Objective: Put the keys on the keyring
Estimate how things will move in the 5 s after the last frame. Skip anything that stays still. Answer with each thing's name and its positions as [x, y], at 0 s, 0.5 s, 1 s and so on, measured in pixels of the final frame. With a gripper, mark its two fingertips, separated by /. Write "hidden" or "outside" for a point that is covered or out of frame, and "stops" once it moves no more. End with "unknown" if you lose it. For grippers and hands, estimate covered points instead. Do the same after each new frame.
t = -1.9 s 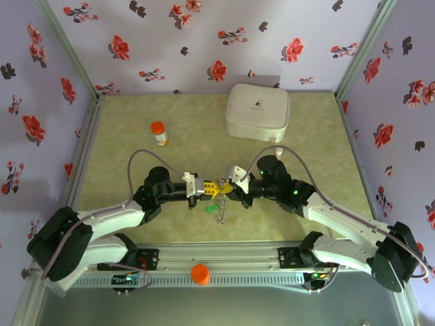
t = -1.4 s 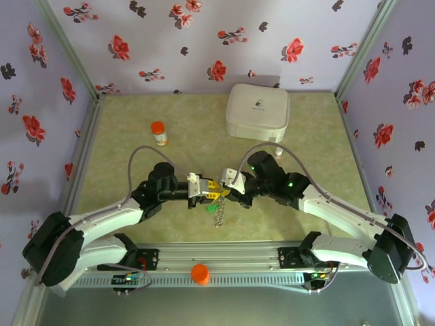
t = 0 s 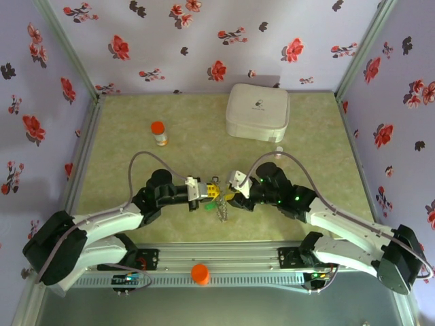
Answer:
key with black tag: [215, 180] [217, 185] [219, 181] [221, 179] [220, 180] [221, 182] [220, 184] [220, 187] [221, 188] [222, 185] [219, 184]

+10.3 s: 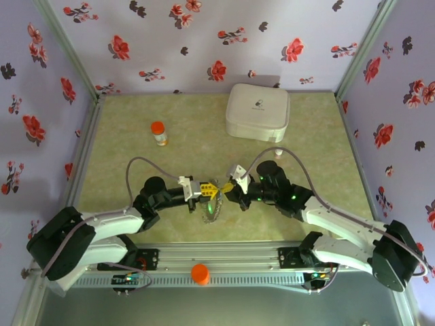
large metal keyring disc: [213, 202] [223, 203] [222, 203] [221, 202] [217, 200] [220, 200] [220, 198] [208, 196] [196, 194] [210, 194] [210, 194]
key with green tag: [210, 208] [217, 209] [215, 204] [213, 204] [215, 202] [215, 205] [212, 206] [200, 199] [187, 192] [191, 188] [191, 188]
key with blue tag: [220, 196] [223, 197] [223, 197] [222, 196] hidden hidden hidden hidden hidden hidden [240, 190]
key with yellow tag: [213, 195] [214, 196] [214, 196] [213, 195] [213, 194] [214, 195] [214, 194] [209, 185] [204, 175] [212, 174] [212, 174]
key with black tag: [215, 182] [221, 181] [222, 181] [219, 181] [223, 180] [221, 179] [220, 179] hidden hidden [226, 180] [226, 180]
robot's left gripper: [218, 190]/[218, 191] [219, 191]/[219, 191] [219, 191]/[219, 192] [218, 191]/[218, 191] [218, 190]/[218, 190] [219, 189]/[219, 189] [205, 173]/[213, 190] [127, 154]/[150, 158] [129, 158]/[153, 160] [121, 159]/[149, 159] [106, 164]/[132, 160]
robot's right gripper: [222, 191]/[222, 191] [221, 193]/[223, 188] [221, 191]/[221, 191] [224, 198]/[227, 190] [218, 197]/[219, 194] [222, 189]/[222, 188] [222, 183]/[222, 183] [178, 168]/[178, 168] [219, 188]/[219, 187] [251, 191]/[252, 184] [272, 158]/[287, 152]

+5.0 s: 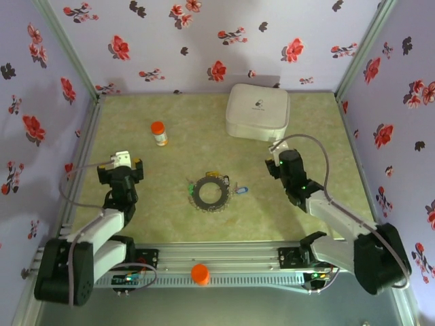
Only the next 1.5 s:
robot's left gripper: [106, 164]/[132, 160] [111, 162]/[135, 158] [114, 151]/[138, 148] [115, 153]/[139, 150]
robot's right gripper: [273, 158]/[288, 152] [294, 155]/[309, 155] [297, 147]/[312, 150] [295, 149]/[312, 152]

